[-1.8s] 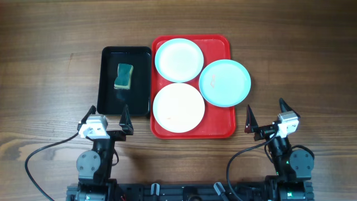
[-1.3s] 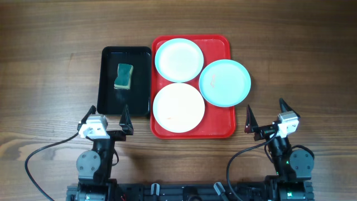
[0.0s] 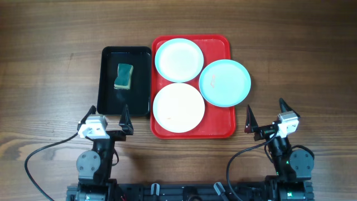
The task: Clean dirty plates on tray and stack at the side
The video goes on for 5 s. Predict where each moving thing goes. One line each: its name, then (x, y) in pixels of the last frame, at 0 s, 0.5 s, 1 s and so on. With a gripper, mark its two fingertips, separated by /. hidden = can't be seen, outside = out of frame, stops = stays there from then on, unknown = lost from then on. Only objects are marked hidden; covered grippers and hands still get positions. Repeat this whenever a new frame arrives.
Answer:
robot's left gripper: (97, 106)/(125, 105) (96, 105)/(123, 104) (95, 82)/(124, 72) (107, 86)/(124, 80) (110, 86)/(123, 81) (111, 87)/(123, 82) (109, 84)/(121, 79) (109, 81)/(120, 77) (113, 79)/(126, 74) (117, 76)/(130, 73) (121, 76)/(130, 75)
robot's right gripper: (249, 105)/(279, 99) (246, 106)/(272, 100) (249, 77)/(275, 79) (230, 88)/(239, 90) (204, 104)/(216, 105) (202, 106)/(210, 107) (203, 113)/(207, 114) (202, 110)/(204, 111) stops

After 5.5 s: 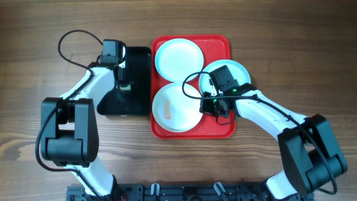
green and yellow sponge: (124, 78) (126, 78) (125, 71) (125, 70) (124, 74) (122, 76) (122, 75) (121, 75) (124, 79) (127, 78) (143, 82)
robot's left gripper: (124, 77)/(126, 77) (128, 78)/(128, 78) (125, 67)/(125, 67) (125, 68)/(126, 68) (125, 73)/(125, 73) (121, 75)/(121, 75) (121, 73)/(121, 73) (119, 73)/(119, 73) (125, 78)/(125, 78) (125, 76)/(125, 76) (144, 77)/(144, 77)

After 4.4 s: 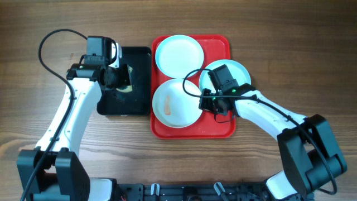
green and yellow sponge: (124, 78) (137, 78) (167, 97) (165, 99) (165, 101) (165, 102) (167, 102) (174, 102) (174, 105) (169, 109) (170, 109)
robot's left gripper: (125, 77)/(125, 77) (139, 76)/(139, 76) (169, 96)/(169, 96) (165, 101)/(165, 101) (165, 103)/(166, 103) (166, 103)/(166, 103) (168, 102)/(168, 102) (175, 101)/(175, 101) (181, 109)/(181, 109) (167, 109)/(168, 108) (168, 109)/(169, 109)

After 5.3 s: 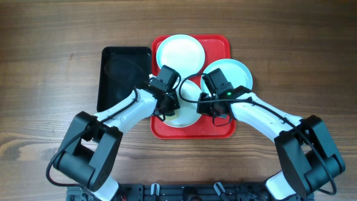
green and yellow sponge: (171, 108) (182, 106) (176, 100) (169, 93) (161, 88) (144, 87) (128, 87) (125, 89) stops
robot's left gripper: (172, 108)/(172, 108) (185, 106)/(185, 106) (183, 93)/(183, 93) (181, 94)/(181, 93) (158, 83)/(158, 83) (127, 81)/(127, 81) (124, 84)/(124, 84) (120, 89)/(130, 85) (110, 81)/(134, 72) stops
robot's right gripper: (202, 109)/(202, 109) (202, 109)/(202, 109) (201, 109)/(201, 109) (200, 109)/(201, 109) (200, 109)/(201, 109) (200, 109)/(200, 109) (200, 109)/(200, 109) (197, 108)/(202, 110) (200, 109)/(200, 109) (199, 112)/(199, 112) (204, 100)/(204, 100)

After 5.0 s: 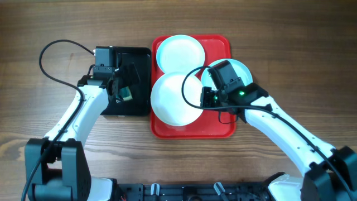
white plate: (177, 99) (180, 94) (183, 89) (181, 83) (162, 72) (143, 62) (127, 48) (126, 46) (125, 43) (123, 41) (121, 42)
robot's left gripper: (110, 81)/(134, 72) (110, 81)/(134, 72) (110, 81)/(134, 72) (110, 80)/(134, 71) (108, 53)/(132, 43) (72, 42)/(98, 27) (74, 48)/(100, 33) (80, 65)/(105, 50) (83, 77)/(108, 62) stops
robot's right gripper: (204, 100)/(204, 100) (214, 88)/(215, 88) (214, 84)/(215, 84) (210, 83)/(210, 83) (203, 73)/(203, 73) (176, 63)/(176, 63) (157, 43)/(157, 43) (151, 44)/(151, 43) (148, 30)/(148, 30) (140, 24)/(140, 23) (136, 26)/(136, 25)

